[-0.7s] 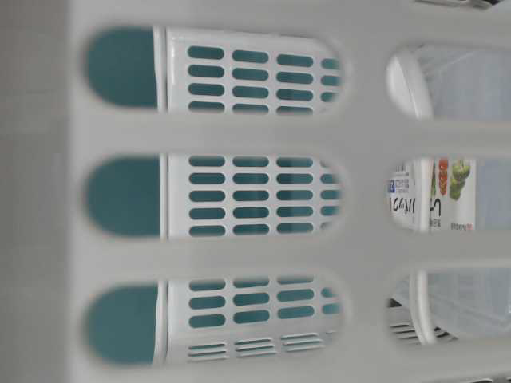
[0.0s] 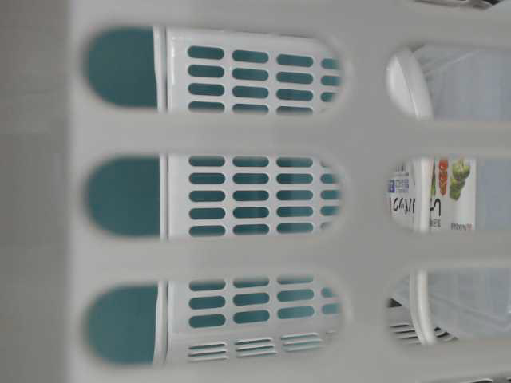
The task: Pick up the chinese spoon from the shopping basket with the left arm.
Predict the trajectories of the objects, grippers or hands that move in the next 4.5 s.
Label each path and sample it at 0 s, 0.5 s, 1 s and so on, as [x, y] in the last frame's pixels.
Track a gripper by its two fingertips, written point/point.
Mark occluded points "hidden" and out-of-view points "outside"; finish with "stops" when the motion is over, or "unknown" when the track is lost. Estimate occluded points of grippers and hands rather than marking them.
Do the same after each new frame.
white chinese spoon: [415, 176] [415, 176] [415, 176] [417, 175] [411, 175] [254, 175] hidden hidden hidden hidden
black robot gripper: outside [212, 212]/[200, 251] [324, 191]/[313, 217] [458, 170]/[452, 186] [460, 169]/[459, 185] [279, 164]/[277, 172] outside outside outside outside

